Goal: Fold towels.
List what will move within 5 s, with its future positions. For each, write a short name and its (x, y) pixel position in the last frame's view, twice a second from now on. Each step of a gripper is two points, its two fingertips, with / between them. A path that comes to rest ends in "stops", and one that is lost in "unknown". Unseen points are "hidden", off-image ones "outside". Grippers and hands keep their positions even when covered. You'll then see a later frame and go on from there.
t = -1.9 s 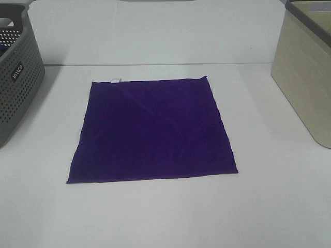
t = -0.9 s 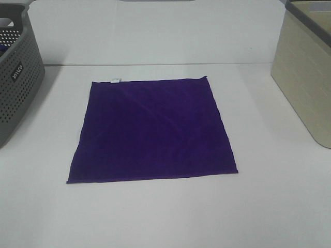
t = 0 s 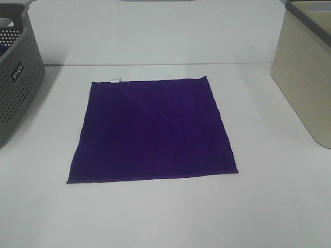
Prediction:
left gripper: outside outside outside outside outside (35, 152)/(0, 159) (45, 155)/(8, 161) (60, 158)/(19, 164) (72, 160)/(29, 166) (76, 159)/(33, 166) (78, 157)/(35, 166)
right gripper: outside outside outside outside outside (243, 129)/(283, 141) (239, 133)/(279, 145) (234, 140)/(272, 151) (230, 143)/(266, 154) (229, 141)/(265, 152) (229, 140)/(266, 153)

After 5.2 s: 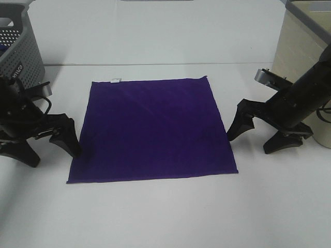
purple towel: (153, 131) (153, 130) (154, 129) (152, 124) (151, 115) (151, 100) (153, 94) (154, 94) stops
left gripper: (79, 157)/(36, 166) (103, 162)/(76, 168) (117, 169)/(112, 169) (109, 155)/(104, 155) (102, 132)/(98, 133) (103, 94)/(100, 95) (110, 77)/(106, 78) (113, 81)/(106, 80) (113, 83)/(96, 81) (101, 83)/(79, 87) (98, 85)/(73, 92)
right gripper: (229, 139)/(266, 153) (210, 150)/(233, 156) (200, 161)/(204, 160) (197, 145)/(201, 144) (193, 120)/(197, 119) (189, 83)/(193, 83) (191, 75)/(195, 75) (194, 80)/(200, 79) (188, 78)/(206, 78) (188, 70)/(212, 70) (188, 64)/(216, 64)

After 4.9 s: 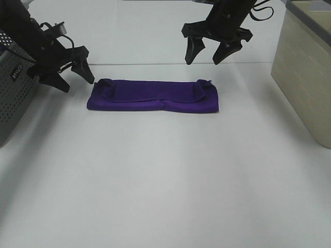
purple towel: (154, 96) (158, 96) (162, 97) (165, 97) (163, 98) (162, 100) (161, 101) (164, 97) stops
left gripper: (93, 83)/(67, 91) (112, 89)/(89, 95) (132, 94)/(111, 99) (124, 99)/(117, 101) (135, 98)/(131, 99) (148, 95)/(144, 97) (166, 93)/(159, 94) (187, 82)/(162, 81) (141, 63)/(111, 59) (90, 48)/(53, 42) outside
right gripper: (188, 64)/(216, 64) (188, 64)/(216, 64) (188, 64)/(216, 64) (188, 64)/(216, 64) (193, 42)/(220, 44) (198, 20)/(225, 22) (202, 0)/(229, 3) (201, 0)/(228, 1) (201, 0)/(228, 1) outside outside

